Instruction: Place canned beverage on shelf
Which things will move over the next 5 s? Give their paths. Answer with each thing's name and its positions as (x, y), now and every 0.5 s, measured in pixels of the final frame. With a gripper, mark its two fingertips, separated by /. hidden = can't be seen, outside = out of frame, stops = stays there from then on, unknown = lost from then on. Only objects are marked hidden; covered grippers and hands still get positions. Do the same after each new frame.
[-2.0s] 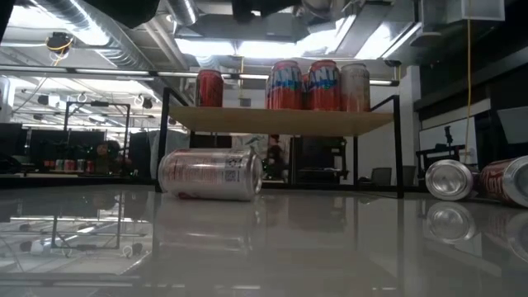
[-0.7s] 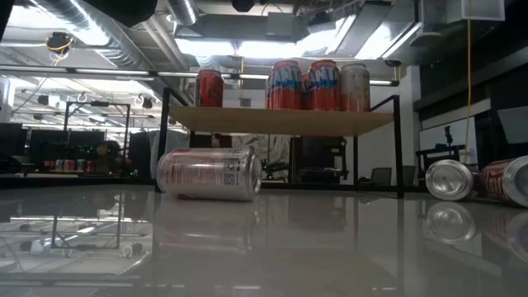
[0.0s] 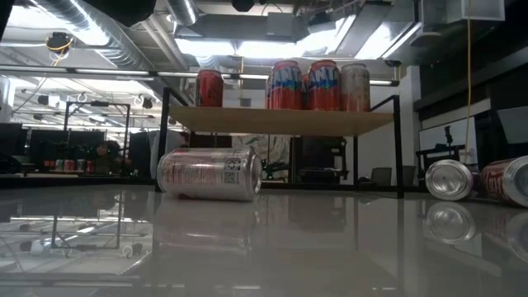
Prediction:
light green beverage can: hidden hidden hidden (361, 22) (372, 41) (379, 61) (374, 70) (370, 77) (366, 78) stops
robot's left gripper: outside outside outside outside (329, 13)/(367, 4) (329, 16)/(369, 1) (329, 17)/(368, 3) (343, 25)/(380, 2) stops
robot's right gripper: outside outside outside outside (368, 21)/(369, 42) (375, 50)/(372, 62) (375, 57)/(372, 68) (370, 68)/(367, 79) (370, 69)/(367, 80) (368, 72)/(366, 81) (382, 71)/(379, 81)

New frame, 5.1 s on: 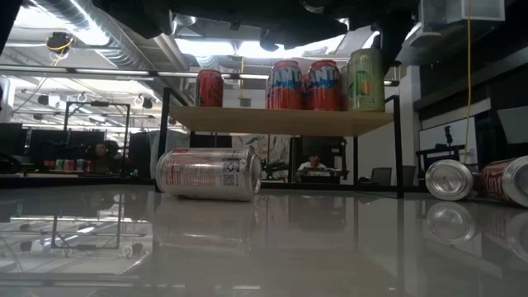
robot's left gripper: (346, 25)/(382, 1) (345, 41)/(371, 18) (353, 53)/(359, 49) (341, 65)/(341, 65) (343, 71)/(343, 71) (343, 76)/(343, 76) (349, 71)/(349, 71) (351, 70)/(351, 70) (351, 70)/(351, 70) (351, 71)/(351, 71) (370, 56)/(370, 56)
robot's right gripper: (384, 69)/(381, 79) (392, 34)/(392, 48) (397, 68)/(399, 72) (383, 76)/(388, 77) (384, 76)/(388, 77) (384, 76)/(389, 76) (381, 75)/(388, 73) (380, 74)/(388, 71) (379, 73)/(391, 68) (380, 72)/(392, 65) (394, 70)/(405, 68)

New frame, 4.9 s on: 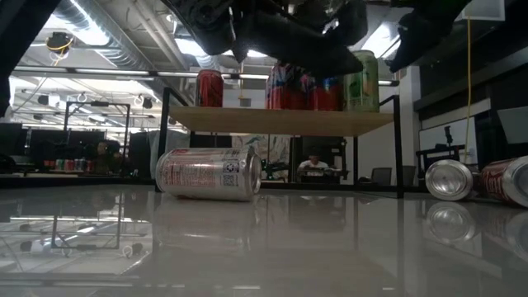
robot's left gripper: (362, 63)/(362, 63) (390, 19)/(390, 19) (405, 14)/(405, 14) (414, 10)/(414, 10) outside outside outside outside outside outside outside
robot's right gripper: (391, 71)/(402, 67) (400, 67)/(404, 74) (448, 4)/(423, 43) outside/(510, 9) outside outside outside outside (462, 40)/(403, 75) outside outside

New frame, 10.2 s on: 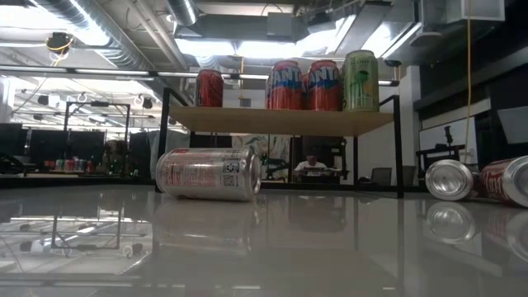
silver Diet Coke can: hidden hidden hidden hidden hidden hidden hidden (36, 130) (39, 131) (43, 133) (48, 134)
robot's left gripper: outside outside outside outside outside outside (125, 46)/(99, 21) (91, 112)/(22, 100) (82, 129)/outside (99, 127)/(14, 128) (102, 127)/(17, 129)
robot's right gripper: outside outside outside outside outside (295, 35)/(289, 25) (293, 22)/(289, 31) stops

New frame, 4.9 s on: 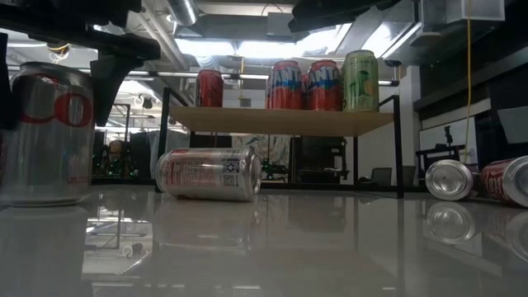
silver Diet Coke can: (46, 134) (61, 135) (89, 137) (85, 136) (86, 136) (85, 136) (92, 137) (90, 138) (87, 138) (87, 139) (92, 141)
robot's left gripper: (101, 127)/(17, 129) (107, 127)/(28, 130) (128, 123)/(65, 134) (127, 123)/(64, 134) (128, 123)/(66, 134) (127, 123)/(64, 134) (135, 122)/(75, 134) (135, 122)/(75, 134) (137, 122)/(69, 135) (134, 126)/(102, 137) (114, 131)/(124, 142)

